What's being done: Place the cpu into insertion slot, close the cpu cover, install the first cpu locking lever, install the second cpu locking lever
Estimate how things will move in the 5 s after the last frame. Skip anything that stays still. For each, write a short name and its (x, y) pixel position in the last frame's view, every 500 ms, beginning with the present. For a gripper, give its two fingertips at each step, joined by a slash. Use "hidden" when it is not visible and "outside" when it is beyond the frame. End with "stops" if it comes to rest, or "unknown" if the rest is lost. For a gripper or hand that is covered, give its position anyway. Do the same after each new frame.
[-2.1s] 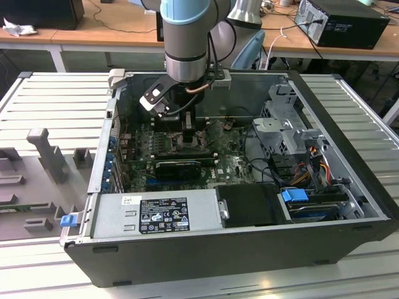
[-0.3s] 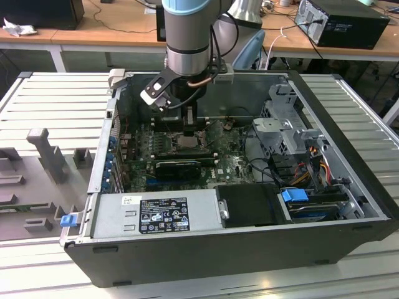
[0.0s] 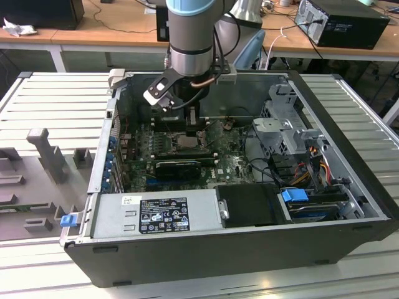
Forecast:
gripper: (191, 136)/(191, 136) (193, 136)/(193, 136) (193, 134)/(193, 133) (193, 131)/(193, 131) (194, 130)/(194, 130) (194, 129)/(194, 129) (194, 127)/(194, 127) (194, 126)/(194, 126) (194, 125)/(194, 125) stops

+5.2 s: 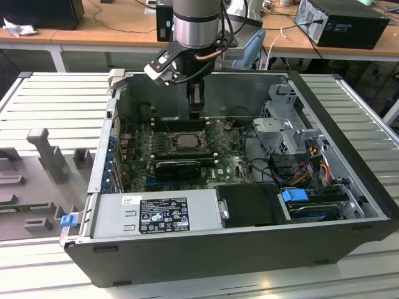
gripper: (194, 119)/(194, 119) (194, 118)/(194, 117) (194, 116)/(194, 116) (194, 115)/(194, 115) (194, 114)/(194, 114) (195, 112)/(195, 112) (195, 111)/(195, 111) (195, 110)/(195, 110) (195, 108)/(195, 108) stops

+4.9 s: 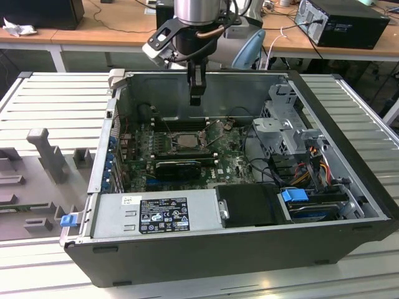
gripper: (195, 105)/(195, 105) (195, 104)/(195, 104) (195, 102)/(195, 102) (195, 99)/(195, 99) (200, 100)/(200, 100) (202, 101)/(202, 100) (203, 102)/(203, 102) (203, 103)/(203, 103) (203, 106)/(203, 105) (202, 109)/(202, 109) (202, 110)/(202, 110)

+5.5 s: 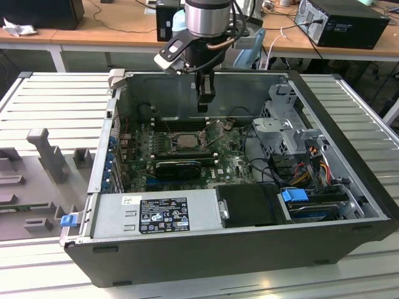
gripper: (202, 112)/(202, 112) (202, 115)/(202, 114) (209, 119)/(209, 119) (216, 121)/(216, 121) (222, 123)/(222, 123) (229, 125)/(229, 125) (230, 129)/(230, 128) (229, 129)/(228, 129) stops

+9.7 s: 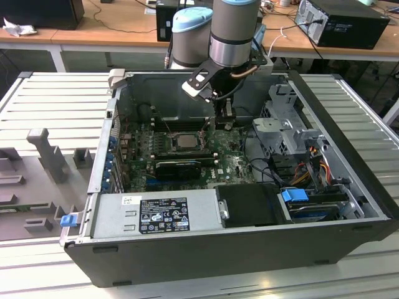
gripper: (219, 129)/(219, 129) (219, 129)/(218, 129) (218, 129)/(218, 129) (217, 129)/(217, 129) (216, 129)/(216, 129) (216, 129)/(216, 129) (215, 129)/(215, 129) (213, 129)/(213, 129) stops

